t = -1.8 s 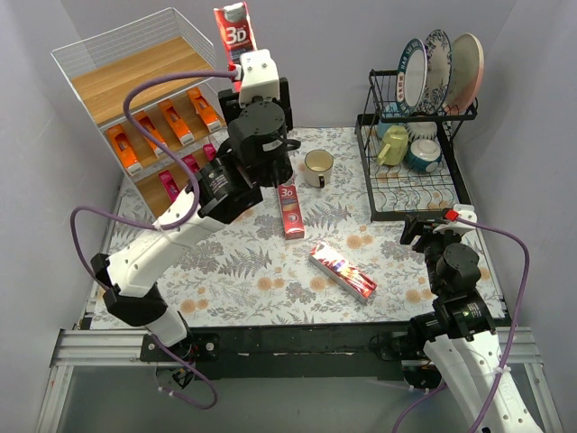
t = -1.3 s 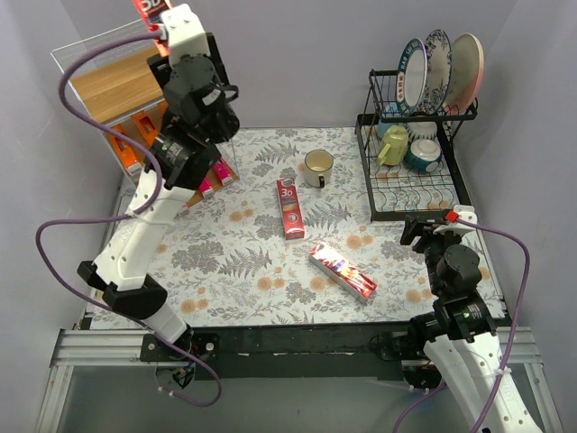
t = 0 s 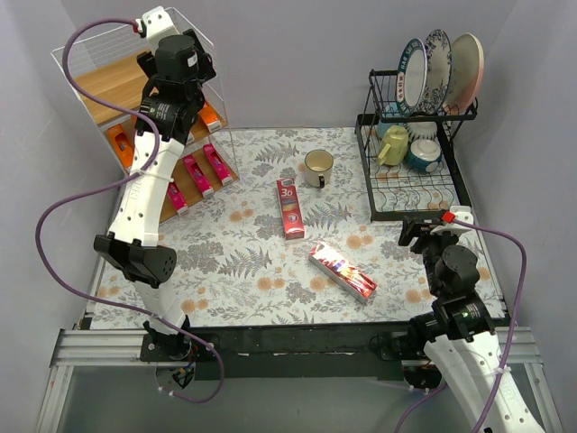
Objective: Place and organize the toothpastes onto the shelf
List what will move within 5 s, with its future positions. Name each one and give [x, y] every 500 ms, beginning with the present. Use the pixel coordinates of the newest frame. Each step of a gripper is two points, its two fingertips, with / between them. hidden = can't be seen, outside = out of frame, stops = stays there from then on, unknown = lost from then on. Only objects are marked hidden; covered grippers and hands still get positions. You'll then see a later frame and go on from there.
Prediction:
robot's left gripper: [169, 73]/[195, 60] [168, 65]/[193, 51] [167, 63]/[188, 51] [174, 61]/[193, 49] [178, 60]/[196, 47] [178, 55]/[195, 43] [170, 55]/[195, 36] [160, 70]/[189, 52] [199, 134]/[228, 125] [270, 221]/[303, 220] [277, 230]/[308, 229]

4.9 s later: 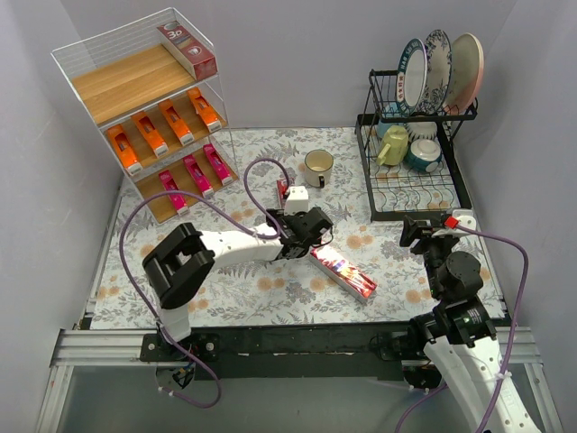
red 3D toothpaste box: [290, 208] [290, 208] [288, 199] [290, 160] [274, 98] hidden hidden hidden hidden hidden hidden
robot's left gripper: [276, 231]/[308, 230] [279, 227]/[305, 223] [278, 229]/[295, 225] [280, 205]/[299, 203] [263, 133]/[287, 130] [186, 94]/[210, 86] [148, 87]/[170, 76] [147, 94]/[168, 83] [148, 90]/[169, 78] [145, 85]/[167, 73] [141, 84]/[172, 65]

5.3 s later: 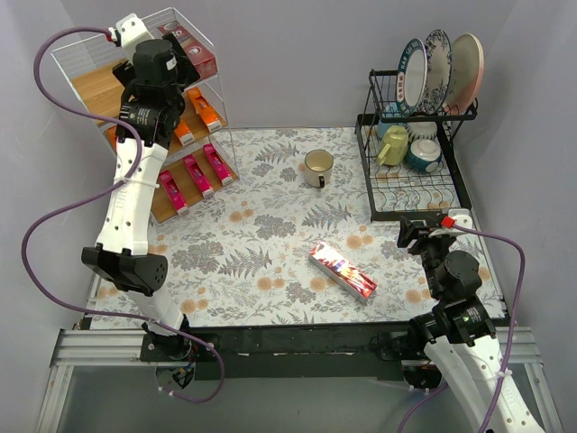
red 3D toothpaste box: [343, 272] [343, 272] [343, 272] [343, 272] [343, 272] [343, 272] [343, 272] [343, 272] [343, 272] [324, 256] [299, 217]
robot's left gripper: [149, 83]/[179, 64] [146, 83]/[177, 64] [141, 85]/[167, 68] [136, 87]/[158, 73] [129, 90]/[150, 76] [116, 89]/[151, 66] [93, 124]/[136, 103] [183, 181]/[216, 180] [205, 206]/[233, 206] [207, 210]/[236, 209] [228, 229]/[256, 225]
robot's right gripper: [402, 216]/[426, 216] [402, 216]/[426, 216] [402, 216]/[426, 216] [402, 216]/[426, 216] [402, 216]/[426, 216] [402, 216]/[426, 216] [383, 220]/[408, 217] [342, 261]/[364, 250] [330, 280]/[348, 261] [310, 253]/[326, 244] [285, 207]/[302, 203]

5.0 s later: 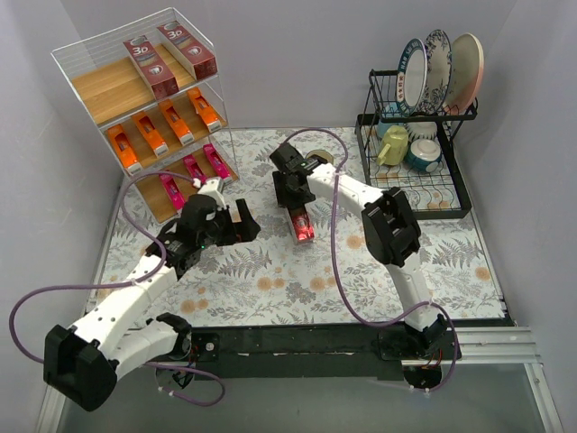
red 3D toothpaste box: [297, 214] [296, 212] [295, 213] [294, 213] [293, 213] [293, 213] [292, 177] [253, 106] [173, 67] [112, 68] [99, 87]
robot's left gripper: [231, 231]/[260, 227] [272, 236]/[304, 234] [287, 234]/[320, 231] [286, 235]/[315, 230] [285, 232]/[309, 227] [290, 229]/[306, 226] [285, 207]/[303, 206] [252, 130]/[276, 126] [174, 101]/[198, 93] [113, 102]/[135, 91] [102, 109]/[124, 98]
robot's right gripper: [284, 206]/[303, 202] [314, 178]/[342, 177] [381, 201]/[412, 205] [391, 221]/[422, 223] [393, 221]/[423, 222] [393, 220]/[423, 222] [391, 219]/[421, 220] [390, 220]/[420, 221] [389, 220]/[418, 220] [386, 221]/[416, 220] [383, 222]/[412, 220]

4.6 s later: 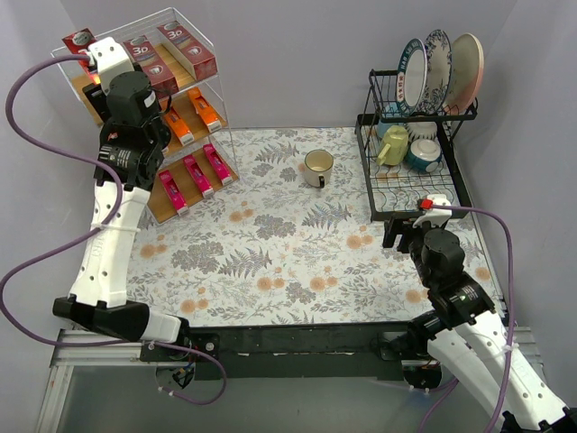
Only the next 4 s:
red 3D toothpaste box: [97, 70] [99, 93] stops
robot's left gripper: [109, 103]/[131, 92] [99, 110]/[124, 97] [98, 110]/[123, 98] [89, 109]/[119, 95] [85, 103]/[128, 83] [30, 154]/[80, 133] outside/[29, 193] outside/[18, 201] outside/[17, 202]
robot's right gripper: [386, 221]/[415, 220] [381, 222]/[410, 220] [378, 223]/[406, 220] [376, 224]/[404, 221] [375, 225]/[402, 221] [394, 201]/[428, 200] [429, 185]/[468, 188] [442, 183]/[484, 188] [446, 183]/[489, 188]

